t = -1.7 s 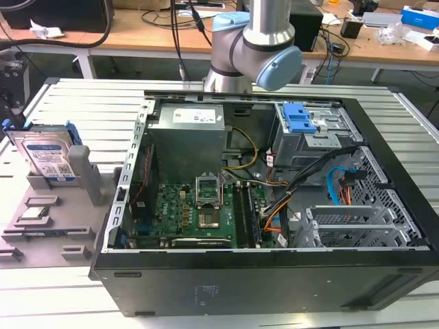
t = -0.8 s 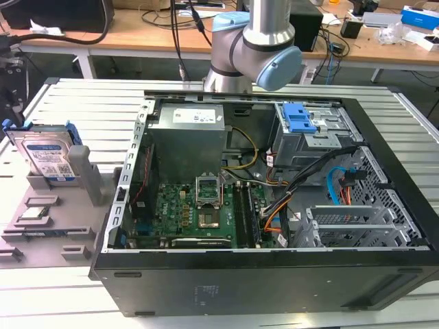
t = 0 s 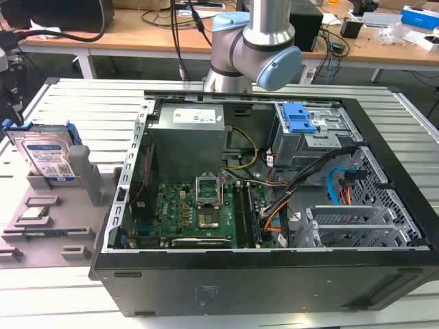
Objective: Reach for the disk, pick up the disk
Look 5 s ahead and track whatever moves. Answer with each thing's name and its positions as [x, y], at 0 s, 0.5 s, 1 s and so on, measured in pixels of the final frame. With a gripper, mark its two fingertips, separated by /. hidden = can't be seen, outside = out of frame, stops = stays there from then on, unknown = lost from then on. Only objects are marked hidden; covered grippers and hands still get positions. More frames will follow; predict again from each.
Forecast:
black robot gripper: [19, 125]/[22, 118] [19, 125]/[21, 117] [20, 124]/[20, 117] [20, 123]/[19, 116] [19, 123]/[17, 115] [19, 122]/[16, 115] [18, 122]/[15, 114] [18, 121]/[13, 114] [17, 121]/[12, 113] [16, 120]/[10, 113] [15, 119]/[8, 112]

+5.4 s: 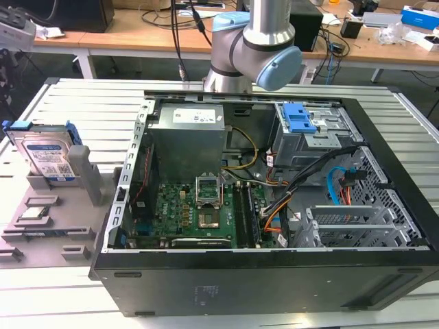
black robot gripper: [14, 119]/[7, 111] [11, 120]/[6, 110] [8, 121]/[5, 109] [5, 122]/[5, 108] [3, 124]/[7, 107] [4, 126]/[10, 108] [8, 129]/[16, 111] [12, 132]/[21, 114] [16, 135]/[26, 117] [19, 140]/[28, 121] [22, 145]/[31, 125]

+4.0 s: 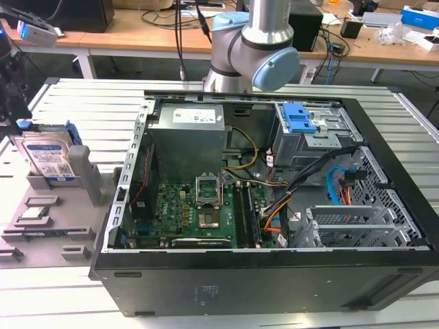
black robot gripper: [16, 135]/[26, 117] [19, 140]/[28, 121] [22, 145]/[31, 125] [25, 150]/[33, 130] [28, 155]/[35, 134] [29, 154]/[34, 138] [30, 153]/[33, 142] [30, 153]/[33, 142] [30, 153]/[33, 142] [29, 152]/[33, 141] [28, 149]/[32, 138]

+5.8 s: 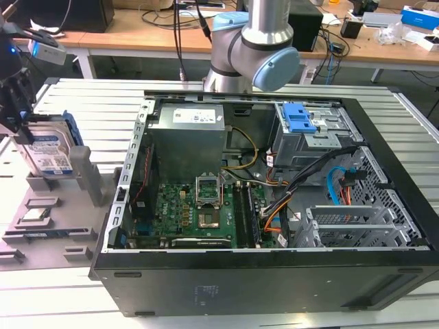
hard disk in blue caddy: [46, 147] [45, 144] [44, 142] [43, 140] [42, 137] [41, 133] [40, 130] [38, 125] [36, 120] [35, 116] [32, 108]
black robot gripper: [26, 143]/[30, 132] [25, 141]/[28, 130] [24, 138]/[27, 127] [22, 136]/[26, 125] [21, 133]/[24, 122] [19, 129]/[23, 118] [17, 125]/[21, 114] [14, 119]/[18, 108] [11, 113]/[16, 102] [9, 109]/[13, 98] [5, 100]/[9, 89]

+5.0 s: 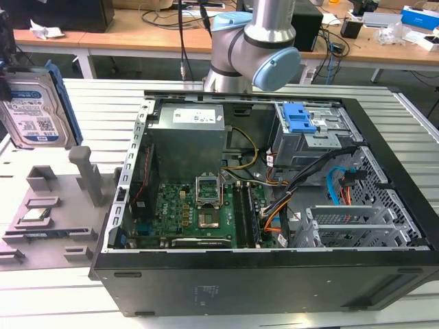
hard disk in blue caddy: [32, 108] [30, 103] [28, 99] [26, 93] [23, 87] [21, 81] [18, 74] [15, 67] [11, 57] [8, 50] [6, 44]
black robot gripper: [5, 100]/[9, 89] [2, 94]/[6, 83] [1, 89]/[5, 78] outside outside outside outside outside outside outside outside

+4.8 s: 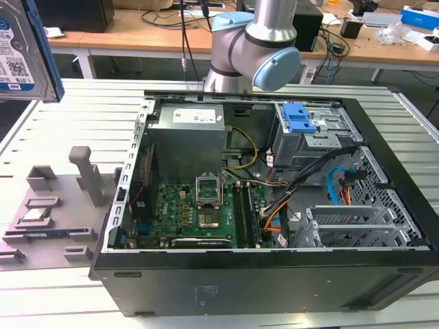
hard disk in blue caddy: [7, 47] [5, 41] [3, 35] [1, 29] [5, 29] [16, 30] [32, 30] [44, 31] [58, 31] [71, 31] [85, 32]
black robot gripper: outside outside outside outside outside outside outside outside [20, 10]/[24, 1] [37, 10]/[40, 2] [53, 11]/[56, 2]

